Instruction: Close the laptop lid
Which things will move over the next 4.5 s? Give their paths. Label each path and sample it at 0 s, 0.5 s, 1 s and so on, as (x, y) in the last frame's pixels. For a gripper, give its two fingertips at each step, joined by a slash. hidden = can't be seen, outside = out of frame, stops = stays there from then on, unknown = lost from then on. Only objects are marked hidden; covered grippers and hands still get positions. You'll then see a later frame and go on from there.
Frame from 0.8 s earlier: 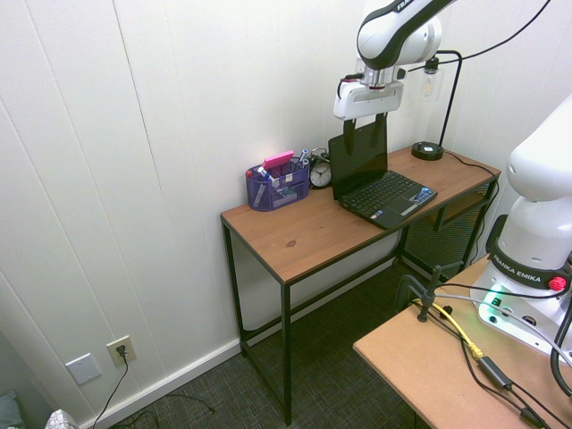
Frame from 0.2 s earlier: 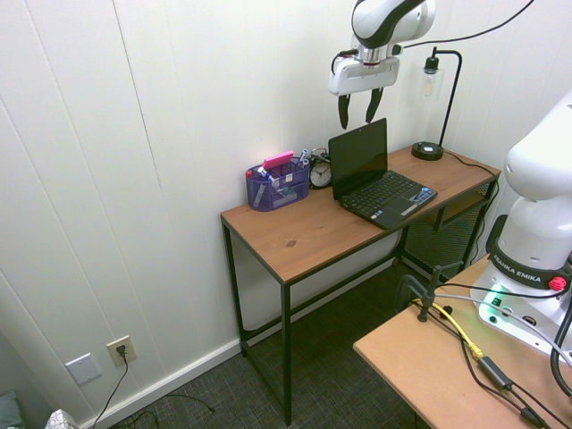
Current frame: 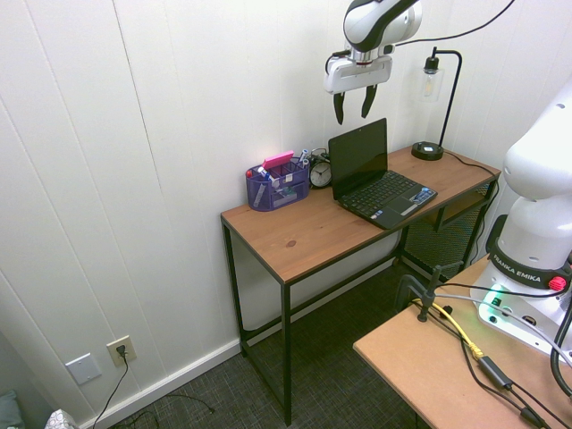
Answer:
black laptop: (375, 177) (375, 177) (375, 177) (375, 177) (375, 177) (378, 180) (381, 184) (385, 188) (387, 193) (388, 198)
robot gripper: (341, 124)/(364, 118) (335, 126)/(357, 121) (333, 132)/(352, 128) (339, 135)/(348, 133) (348, 139)/(352, 138) (357, 147)/(360, 146) (367, 155)/(370, 154) (377, 164)/(379, 163) (384, 180)/(387, 179) (391, 196)/(393, 195)

